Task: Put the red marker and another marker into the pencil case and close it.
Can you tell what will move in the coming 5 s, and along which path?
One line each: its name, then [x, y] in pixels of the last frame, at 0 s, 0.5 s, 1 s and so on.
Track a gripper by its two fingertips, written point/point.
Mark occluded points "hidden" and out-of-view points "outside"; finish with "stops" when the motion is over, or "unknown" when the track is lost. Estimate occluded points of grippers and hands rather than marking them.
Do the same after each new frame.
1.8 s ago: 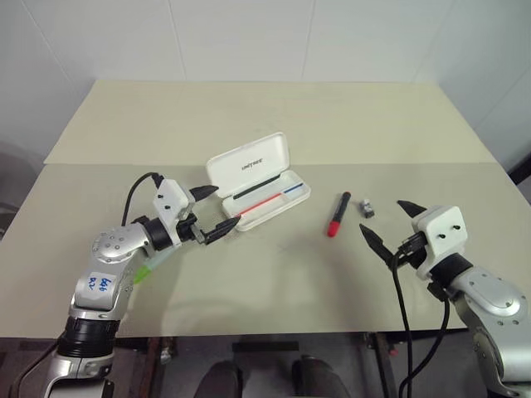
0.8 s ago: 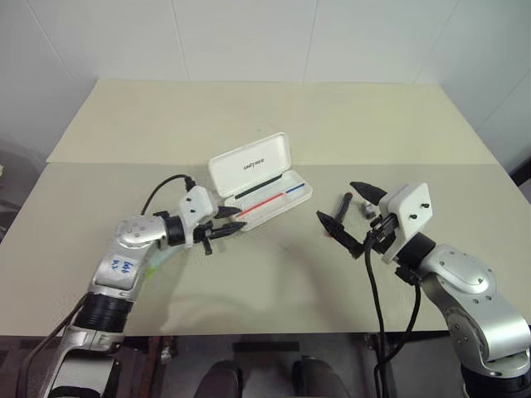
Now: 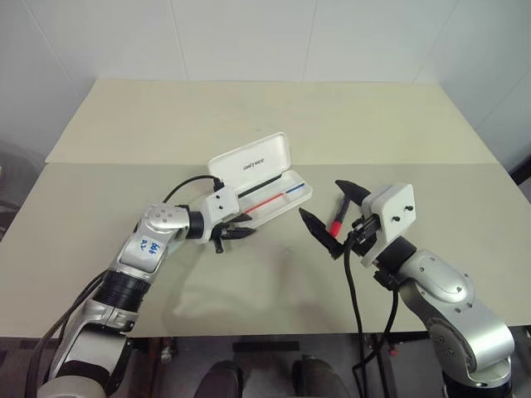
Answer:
white pencil case: [261, 181] [261, 181] [266, 183] [265, 189] [264, 204] [279, 217] [287, 220] [286, 220] [284, 220] [278, 220] [276, 220]
left gripper: [252, 218]/[256, 231] [258, 220]/[263, 233] [256, 221]/[259, 229] [251, 228]/[253, 233] [243, 243]/[245, 249] [251, 254]/[253, 260] [262, 252]/[260, 272] [263, 248]/[260, 277] [255, 222]/[256, 251] [248, 198]/[251, 228] [242, 193]/[246, 224]
right gripper: [299, 208]/[335, 181] [304, 222]/[335, 192] [326, 249]/[349, 213] [333, 259]/[353, 221] [328, 259]/[348, 222] [323, 259]/[344, 222] [321, 256]/[344, 219] [312, 230]/[340, 200] [321, 213]/[358, 198] [333, 211]/[371, 206] [328, 213]/[363, 210]

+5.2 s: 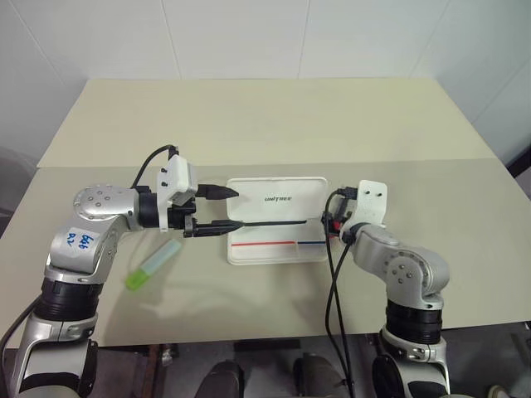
red and black marker: [339, 214] [337, 213] [348, 208] [401, 164] [343, 150] [292, 217] [275, 230] [272, 231] [271, 227] [272, 225] [276, 225]
left gripper: [240, 194]/[244, 224] [242, 192]/[248, 222] [248, 191]/[255, 222] [253, 189]/[260, 219] [227, 186]/[236, 216] [203, 192]/[212, 219] [212, 194]/[221, 221] [206, 200]/[217, 226] [191, 209]/[203, 235] [161, 228]/[178, 250] [147, 250]/[165, 268]
right gripper: [324, 214]/[358, 212] [330, 211]/[344, 212] [343, 209]/[355, 209] [394, 166]/[406, 166] [337, 159]/[349, 153] [291, 222]/[293, 212] [275, 235]/[276, 225] [278, 239]/[281, 217] [289, 242]/[295, 199] [299, 249]/[307, 203] [300, 267]/[303, 216]

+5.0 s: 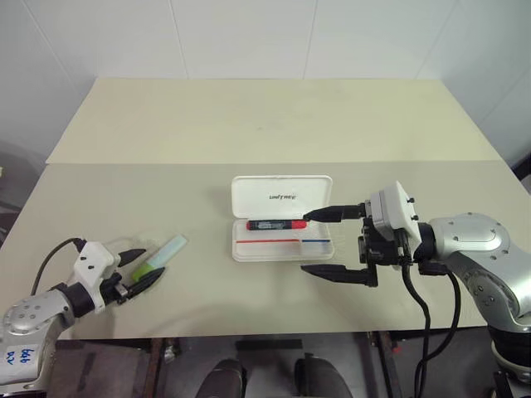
white pencil case: [283, 218] [284, 218] [286, 218] [282, 218] [284, 217] [284, 217] [284, 217] [284, 217] [280, 217] [274, 218] [270, 217]
red and black marker: [276, 225] [278, 225] [280, 225] [277, 224] [278, 224] [279, 224] [278, 227] [278, 229] [274, 227] [269, 224] [265, 224]
green highlighter: [160, 259] [170, 250] [179, 241] [213, 230] [248, 233] [261, 240] [264, 243] [267, 246] [264, 247] [260, 249] [256, 249]
small grey eraser: hidden hidden hidden [380, 206] [380, 206] [381, 206] [380, 205] [380, 205] [375, 203] [370, 201] [357, 202]
left gripper: [147, 250]/[165, 268] [161, 243]/[177, 257] [176, 236]/[189, 247] [210, 223]/[220, 238] [246, 225]/[251, 243] [260, 229]/[265, 250] [267, 224]/[271, 254] [273, 220]/[277, 259] [265, 203]/[268, 243] [244, 184]/[251, 224] [240, 180]/[247, 220]
right gripper: [300, 267]/[303, 216] [305, 267]/[307, 218] [310, 268]/[312, 220] [340, 267]/[348, 226] [353, 270]/[366, 231] [349, 267]/[366, 227] [346, 259]/[365, 221] [342, 252]/[364, 214] [350, 206]/[382, 190] [361, 201]/[392, 198] [350, 207]/[371, 203]

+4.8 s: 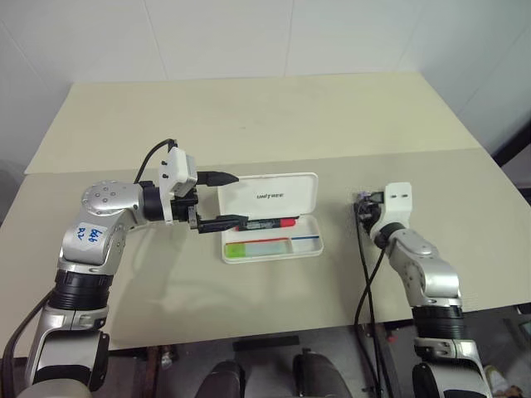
small grey eraser: [364, 200] [347, 206] [330, 213] [299, 234] [306, 244] [310, 242] stops
left gripper: [240, 179]/[249, 218] [239, 181]/[244, 223] [239, 183]/[240, 228] [241, 200]/[247, 240] [239, 201]/[246, 240] [241, 200]/[248, 240] [231, 201]/[238, 235] [222, 203]/[228, 230] [210, 188]/[212, 194] [219, 177]/[221, 180] [239, 188]/[241, 191]
right gripper: [356, 204]/[379, 201] [342, 212]/[358, 206] [328, 219]/[337, 212] [300, 240]/[304, 230] [309, 250]/[305, 238] [312, 254]/[311, 232] [335, 248]/[340, 219] [358, 242]/[368, 206] [356, 241]/[364, 202] [342, 225]/[351, 186] [330, 214]/[342, 176]

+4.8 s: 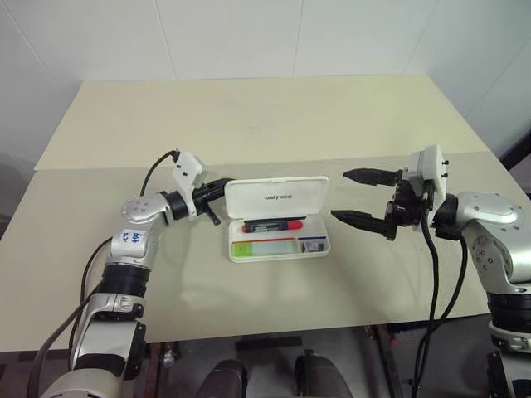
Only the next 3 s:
white pencil case: [278, 219] [278, 229] [279, 236] stops
left gripper: [235, 179]/[236, 182] [245, 201]/[247, 204] [256, 221]/[256, 224] [264, 232]/[265, 234] [262, 231]/[264, 238] [225, 198]/[235, 223] [205, 179]/[218, 214]
right gripper: [330, 212]/[342, 174] [329, 217]/[341, 180] [327, 221]/[340, 185] [322, 221]/[338, 187] [322, 220]/[340, 188] [341, 216]/[361, 185] [351, 215]/[373, 183]

